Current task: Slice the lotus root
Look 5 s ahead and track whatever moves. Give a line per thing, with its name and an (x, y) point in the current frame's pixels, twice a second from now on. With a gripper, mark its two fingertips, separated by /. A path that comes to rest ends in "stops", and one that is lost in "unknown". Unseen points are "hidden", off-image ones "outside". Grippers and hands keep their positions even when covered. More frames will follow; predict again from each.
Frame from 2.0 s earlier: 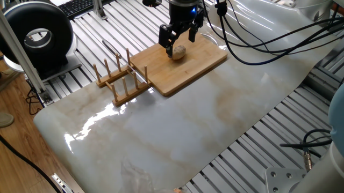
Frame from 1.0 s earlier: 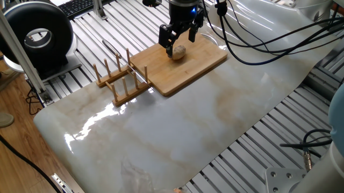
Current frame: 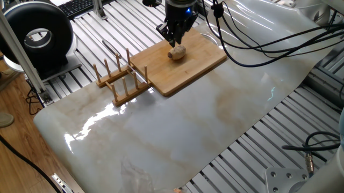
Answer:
gripper: (174, 44)/(175, 44) (173, 43)/(174, 43) (173, 43)/(173, 43) (173, 44)/(173, 43) (173, 44)/(173, 43) (174, 45)/(174, 44) (171, 49)/(172, 48) (169, 56)/(169, 56) (171, 61)/(171, 61) (175, 63)/(175, 63) (178, 62)/(179, 62)

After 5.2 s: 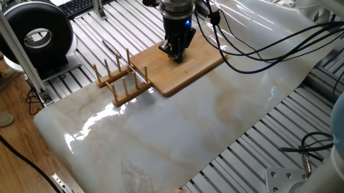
gripper: (179, 62)/(179, 62) (180, 64)/(180, 64) (179, 64)/(179, 63) (166, 55)/(166, 55) (156, 48)/(156, 48) (154, 47)/(159, 43) (139, 42)/(144, 39) (129, 45)/(134, 41) (123, 50)/(129, 47) (119, 55)/(125, 51) (120, 57)/(127, 53)

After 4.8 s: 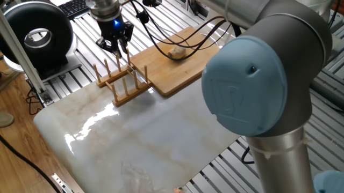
gripper: (120, 56)/(126, 52) (121, 59)/(126, 55) (123, 62)/(129, 57) (121, 64)/(127, 59) (120, 63)/(126, 58) (122, 63)/(127, 58) (122, 65)/(126, 60) (122, 65)/(127, 61) (123, 64)/(127, 61) stops

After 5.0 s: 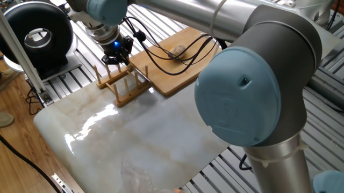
steel cleaver: (130, 64) (130, 64) (131, 64) (134, 60) (138, 50) (143, 42) (148, 39) (149, 40) (156, 31) (159, 29) (163, 28)
gripper: (125, 65)/(127, 63) (126, 63)/(126, 63) (126, 61)/(126, 61) (127, 55)/(127, 55) (131, 46)/(131, 45) (136, 38)/(136, 37) (141, 37)/(141, 37) (141, 38)/(142, 38) (149, 27)/(150, 27) (157, 22)/(157, 22) (156, 25)/(156, 24)

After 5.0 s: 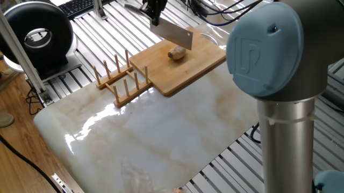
steel cleaver: (163, 28) (170, 28) (176, 32) (174, 37) (174, 38) (175, 41) (176, 42) stops
gripper: (156, 25)/(156, 24) (163, 25)/(163, 25) (168, 29)/(168, 29) (166, 33)/(167, 33) (166, 34)/(167, 34) (167, 37)/(167, 36) (168, 38)/(168, 38) (168, 39)/(168, 39) stops

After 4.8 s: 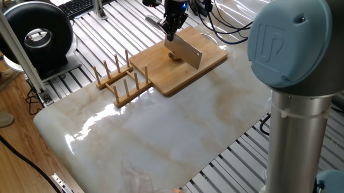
steel cleaver: (177, 44) (177, 45) (177, 46) (177, 45) (179, 43) (181, 42) (184, 42) (184, 42) (185, 39) (186, 36) (186, 33)
small beige lotus root: (177, 53) (179, 51) (180, 50) (181, 49) (182, 49) stops
gripper: (169, 40)/(170, 39) (170, 41)/(170, 41) (170, 42)/(170, 42) (170, 41)/(170, 41) (173, 39)/(173, 39) (176, 38)/(177, 38) (177, 38)/(177, 38) (178, 39)/(178, 39) (178, 39)/(178, 39) (177, 36)/(178, 36) (179, 30)/(179, 30)

